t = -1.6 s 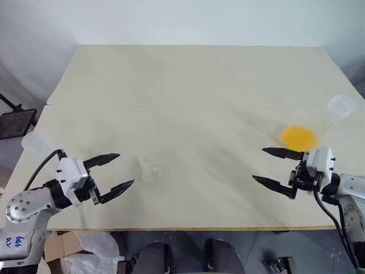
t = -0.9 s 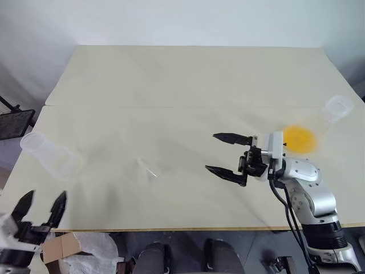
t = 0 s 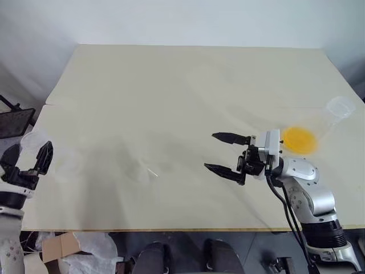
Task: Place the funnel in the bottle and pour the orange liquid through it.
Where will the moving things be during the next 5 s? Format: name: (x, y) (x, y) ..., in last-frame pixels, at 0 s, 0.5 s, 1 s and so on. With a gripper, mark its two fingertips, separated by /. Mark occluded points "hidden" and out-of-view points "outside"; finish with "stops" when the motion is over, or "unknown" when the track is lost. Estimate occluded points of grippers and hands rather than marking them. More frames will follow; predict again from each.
frosted plastic conical flask: (54, 158) (68, 139) (107, 128) (200, 138) (215, 142) stops
clear plastic funnel: (147, 172) (149, 171) (149, 171) (146, 173) (144, 173) (140, 174) (133, 174) (123, 170) (118, 160) (119, 148) (120, 145)
left gripper: (19, 144)/(50, 141) (42, 123)/(71, 123) (94, 110)/(118, 117) (205, 117)/(217, 137) (222, 119)/(233, 145) (206, 107)/(214, 136) (157, 103)/(166, 129) (96, 156)/(113, 175) (95, 168)/(113, 184) (112, 159)/(129, 172) (104, 156)/(120, 169)
right gripper: (212, 135)/(204, 164) (216, 135)/(206, 163) (235, 140)/(221, 164) (286, 151)/(259, 171) (287, 150)/(258, 169) (277, 144)/(249, 165) (255, 140)/(235, 165) (220, 151)/(213, 184) (217, 155)/(211, 187) (222, 152)/(213, 183) (222, 150)/(212, 180)

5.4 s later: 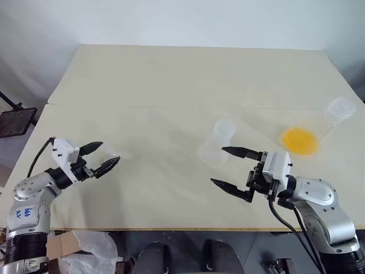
clear plastic funnel: (112, 154) (111, 163) (112, 166) (113, 167) (112, 167) (134, 141) (162, 108) (216, 109) (228, 120) stops
left gripper: (103, 142)/(120, 156) (114, 154)/(125, 165) (104, 151)/(121, 167) (89, 159)/(106, 176) (108, 160)/(123, 175) (134, 141)/(141, 150) (164, 114)/(166, 118) (211, 114)/(212, 118) (224, 119)/(216, 131) (180, 111)/(181, 135) (150, 139)/(158, 163)
right gripper: (221, 148)/(210, 179) (222, 148)/(211, 177) (222, 147)/(210, 177) (220, 148)/(208, 178) (217, 151)/(207, 182) (237, 149)/(223, 179) (263, 143)/(243, 170) (279, 152)/(253, 171) (278, 150)/(250, 168) (311, 151)/(278, 163) (356, 167)/(330, 173)

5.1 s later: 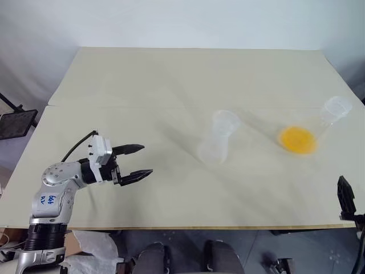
large clear plastic bottle: (316, 126) (316, 126) (316, 126) (314, 121) (294, 105) (271, 100) (272, 94) (267, 89) (269, 85) (270, 83) (272, 80)
left gripper: (145, 147)/(153, 170) (146, 143)/(156, 166) (150, 143)/(159, 167) (151, 140)/(162, 164) (156, 135)/(168, 159) (167, 134)/(179, 159) (178, 133)/(189, 158) (181, 132)/(193, 156) stops
right gripper: (364, 171)/(341, 176) (364, 127)/(334, 129) (345, 113)/(314, 112) (340, 107)/(313, 103) (316, 87)/(288, 91) (274, 79)/(251, 100) (253, 86)/(244, 114) (244, 86)/(239, 116) stops

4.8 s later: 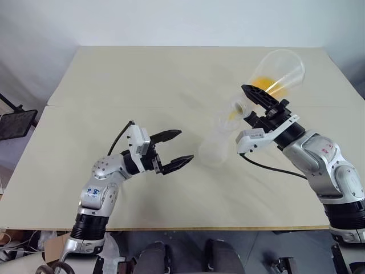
large clear plastic bottle: (271, 81) (273, 79) (275, 78) (277, 74) (279, 71) (279, 70) (280, 68) (281, 68) (281, 69) (282, 69) (278, 72)
left gripper: (182, 131)/(194, 155) (184, 130)/(196, 154) (186, 128)/(198, 153) (186, 128)/(200, 152) (187, 126)/(201, 151) stops
right gripper: (241, 86)/(241, 114) (242, 85)/(243, 114) (243, 85)/(245, 114) (243, 83)/(246, 112) stops

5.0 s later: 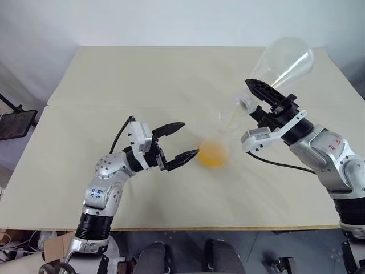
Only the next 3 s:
large clear plastic bottle: (278, 72) (280, 90) (326, 118) (347, 157) (349, 158) (352, 159) (352, 160)
left gripper: (186, 123)/(200, 150) (185, 124)/(198, 150) (185, 123)/(198, 150) (184, 123)/(196, 150) (182, 123)/(194, 150) (180, 124)/(191, 150) (176, 126)/(186, 152)
right gripper: (245, 81)/(247, 111) (288, 69)/(261, 89) (363, 95)/(329, 96) (364, 132)/(356, 133) outside outside outside

